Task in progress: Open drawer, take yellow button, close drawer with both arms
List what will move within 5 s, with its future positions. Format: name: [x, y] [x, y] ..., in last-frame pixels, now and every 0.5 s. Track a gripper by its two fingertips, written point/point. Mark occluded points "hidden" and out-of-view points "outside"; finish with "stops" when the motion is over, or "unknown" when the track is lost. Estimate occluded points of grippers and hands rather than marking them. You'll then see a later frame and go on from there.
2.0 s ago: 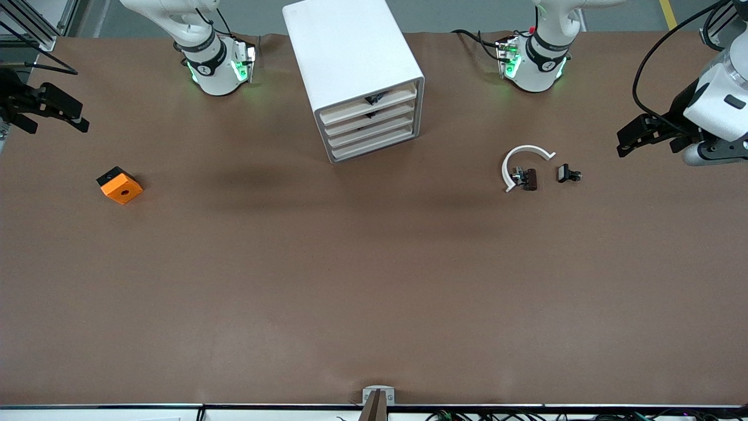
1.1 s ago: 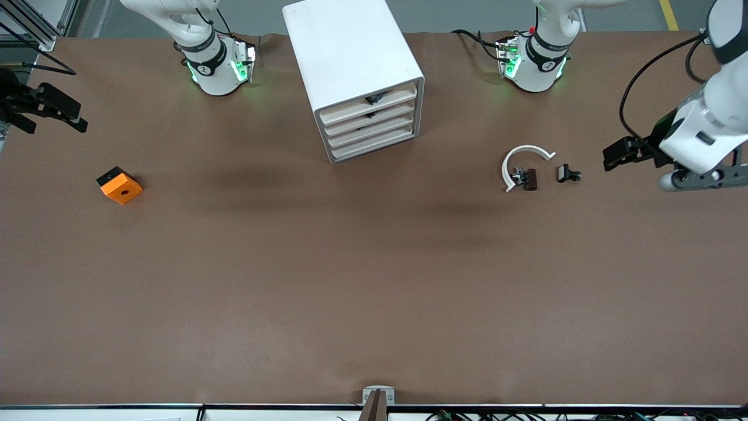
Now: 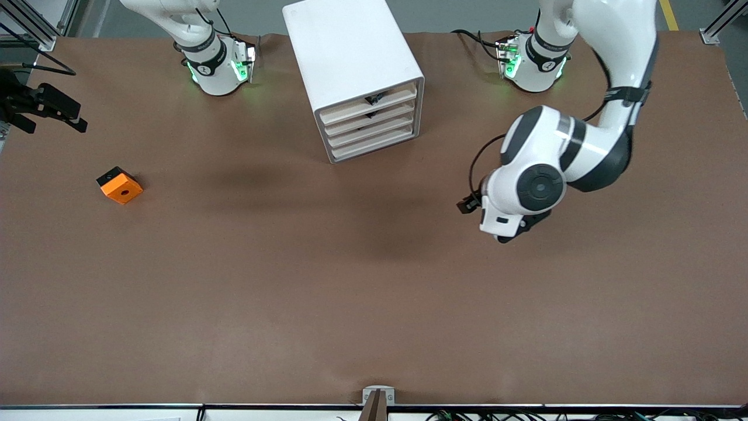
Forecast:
white top drawer: [361, 91] [361, 91] [361, 91] [361, 91] [361, 91] [361, 91] [363, 96] [371, 116] [376, 128] stops
yellow push button with dark body: [378, 98] [378, 98] [378, 98] [378, 98] [378, 98] [378, 98] [380, 104] [391, 129] [397, 140] stops
robot's left gripper: [469, 199]/[499, 178] [430, 188]/[442, 154] [405, 149]/[409, 117] [404, 120]/[403, 93] [398, 112]/[396, 91] [396, 104]/[395, 92] [398, 103]/[397, 99] [412, 141]/[412, 137] [412, 157]/[411, 147] [436, 189]/[433, 160] [460, 215]/[464, 182]
robot's right gripper: [36, 129]/[84, 128] [36, 129]/[84, 128] [36, 129]/[84, 128] [32, 123]/[80, 123] [38, 140]/[84, 140] [39, 166]/[83, 168] [49, 165]/[90, 171] [111, 159]/[148, 176] [242, 128]/[272, 154] [329, 119]/[355, 144] [360, 131]/[383, 157]

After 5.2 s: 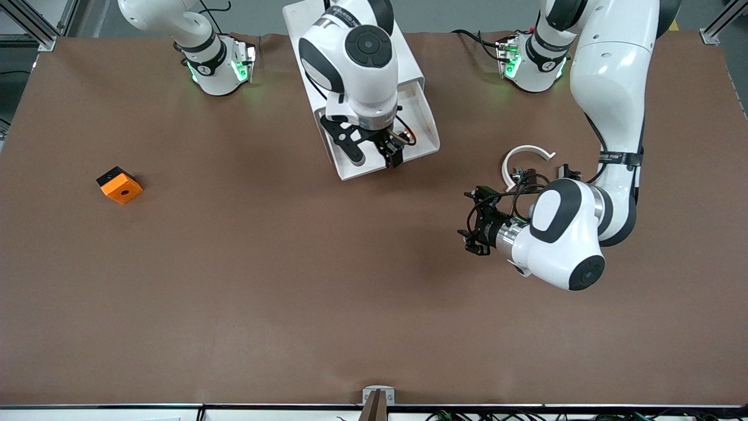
yellow push button with dark body: [399, 141] [399, 141] [399, 141] [400, 141] [402, 141] [402, 143] [402, 144] [389, 148] [375, 153] [354, 160] [288, 182]
robot's left gripper: [462, 226]/[467, 192] [467, 238]/[479, 205] [471, 234]/[494, 205] [473, 227]/[501, 203] [447, 220]/[476, 200] [417, 199]/[449, 186] [413, 196]/[444, 183] [413, 195]/[445, 182] [416, 190]/[448, 179] [406, 179]/[438, 169] [382, 160]/[414, 151]
robot's right gripper: [366, 138]/[389, 163] [374, 137]/[398, 161] [380, 139]/[399, 159] [386, 145]/[396, 155] [387, 145]/[397, 155] [388, 145]/[398, 155] [389, 147]/[400, 157] [385, 149]/[396, 158] [372, 147]/[385, 156] [338, 168]/[351, 177] [274, 192]/[289, 199]

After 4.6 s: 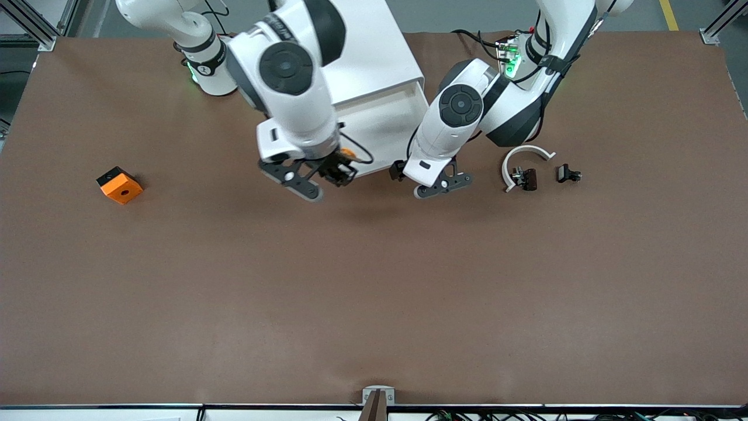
white top drawer: [378, 130] [371, 112] [363, 94] stops
yellow push button with dark body: [341, 165] [271, 188] [193, 212] [164, 223] [135, 234] [125, 242] [134, 246] [142, 248] stops
robot's left gripper: [400, 176]/[432, 166] [378, 154]/[409, 146] [362, 126]/[392, 116] [358, 116]/[388, 104] [371, 150]/[401, 135] [454, 223]/[486, 206] [532, 246]/[568, 229] [594, 224]/[638, 211] [639, 172]/[689, 166] [628, 137]/[679, 132] [622, 125]/[673, 120]
robot's right gripper: [325, 174]/[339, 182] [256, 199]/[272, 206] [178, 225]/[194, 230] [135, 247]/[150, 250] [112, 251]/[126, 252] [112, 255]/[125, 257] [122, 258]/[135, 260] [127, 259]/[144, 261] [103, 240]/[135, 243] [82, 198]/[118, 199] [72, 173]/[112, 175]

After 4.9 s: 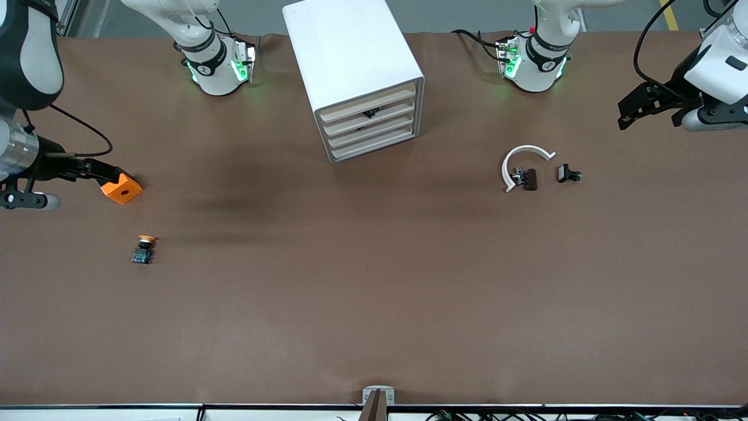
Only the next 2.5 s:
robot's right gripper: [76, 177]/[115, 179] [44, 160]/[89, 163] [35, 159]/[81, 163] [10, 148]/[61, 152] [12, 133]/[61, 137] [19, 123]/[66, 127]

